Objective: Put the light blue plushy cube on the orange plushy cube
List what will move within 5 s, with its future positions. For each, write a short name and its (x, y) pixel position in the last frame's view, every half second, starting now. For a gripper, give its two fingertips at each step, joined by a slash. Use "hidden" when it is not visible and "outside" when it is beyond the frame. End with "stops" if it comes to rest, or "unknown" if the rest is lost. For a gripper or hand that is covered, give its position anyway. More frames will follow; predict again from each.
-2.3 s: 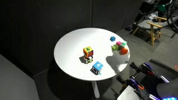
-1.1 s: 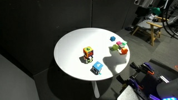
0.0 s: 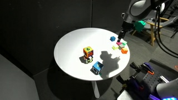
gripper: (122, 38)/(119, 42) (119, 43)/(114, 47) (117, 47)/(112, 53) (113, 51)/(109, 57) (108, 52)/(105, 58) (108, 52)/(104, 58) (108, 53)/(104, 60) (104, 57)/(101, 64) (102, 60)/(98, 67) (101, 61)/(96, 68) (101, 62)/(96, 69)

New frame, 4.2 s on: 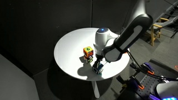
light blue plush cube: (98, 68) (98, 68) (98, 68) (98, 68) (98, 68) (97, 66) (97, 63) (96, 60) (94, 55) (93, 51) (91, 48)
gripper: (101, 61)/(97, 67) (101, 62)/(96, 68) (101, 62)/(96, 69) (101, 63)/(97, 69) (100, 65)/(97, 69) (99, 64)/(97, 67) (99, 61)/(97, 64) (98, 58)/(96, 60) (97, 53)/(95, 55) (95, 48)/(93, 50) (93, 44)/(91, 46)

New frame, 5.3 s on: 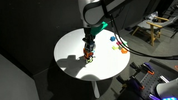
gripper: (92, 44)/(90, 45) (90, 45)/(88, 46) (90, 45)/(88, 47) (89, 45)/(87, 46) (89, 45)/(87, 46) (89, 45)/(87, 46) (89, 46)/(87, 47) (90, 45)/(86, 47) (91, 43)/(84, 47) (91, 43)/(84, 47) (90, 42)/(83, 46)

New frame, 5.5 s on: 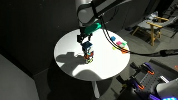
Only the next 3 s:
gripper: (89, 41)/(82, 45) (91, 41)/(84, 45) (96, 42)/(89, 47) (101, 42)/(93, 46) (103, 39)/(95, 44) (104, 37)/(95, 42) (107, 36)/(98, 41)

